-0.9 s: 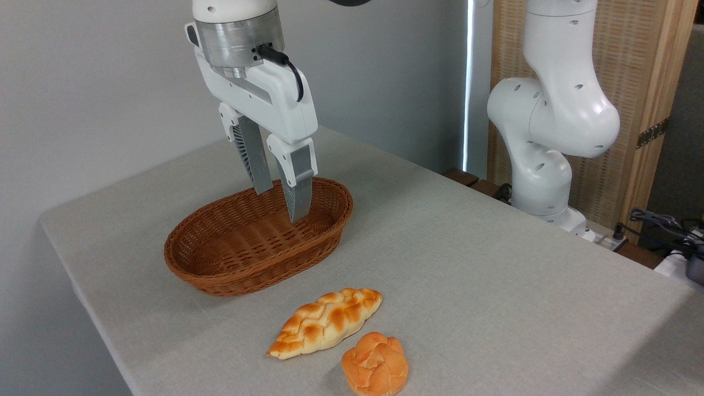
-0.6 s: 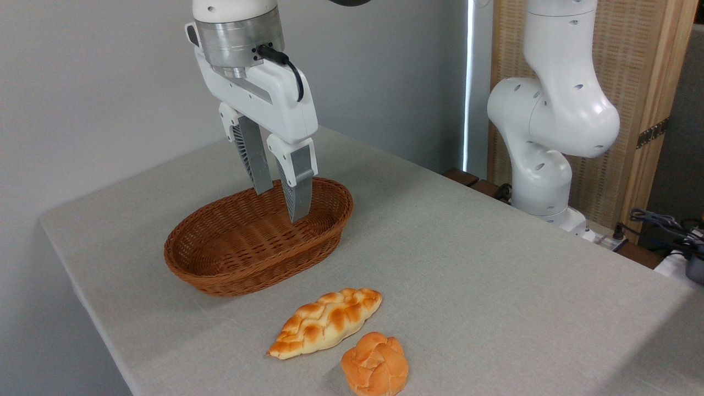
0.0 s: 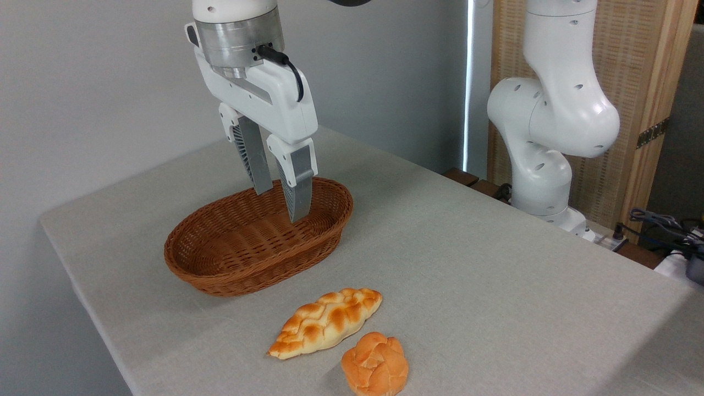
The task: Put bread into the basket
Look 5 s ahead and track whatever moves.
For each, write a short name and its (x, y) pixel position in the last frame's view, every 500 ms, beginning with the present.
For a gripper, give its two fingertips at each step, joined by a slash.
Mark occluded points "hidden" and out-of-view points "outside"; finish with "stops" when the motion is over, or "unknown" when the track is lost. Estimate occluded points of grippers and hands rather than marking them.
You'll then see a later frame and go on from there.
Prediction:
robot gripper: (263, 191)/(299, 219) (263, 192)/(299, 220) (264, 194)/(299, 222) (284, 220)/(321, 248) (309, 256)/(346, 284) (330, 291)/(367, 319) (320, 300)/(355, 328) (308, 309)/(342, 338) (309, 310)/(339, 336) (311, 312)/(335, 334) (308, 306)/(330, 326)

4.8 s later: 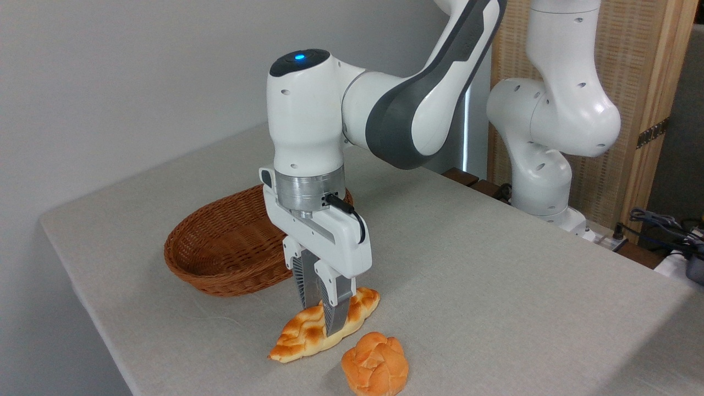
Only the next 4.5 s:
long braided bread loaf: (324, 324) (317, 309) (310, 294) (276, 244) (250, 225) (234, 235) (235, 244) stops
robot gripper: (311, 314)/(333, 333) (304, 296)/(326, 315) (296, 278)/(318, 297) (263, 231)/(282, 248) (238, 214)/(255, 230) (223, 224)/(239, 239) (219, 222)/(242, 241) (229, 213)/(257, 236) (244, 203)/(275, 229) (259, 192)/(293, 221)

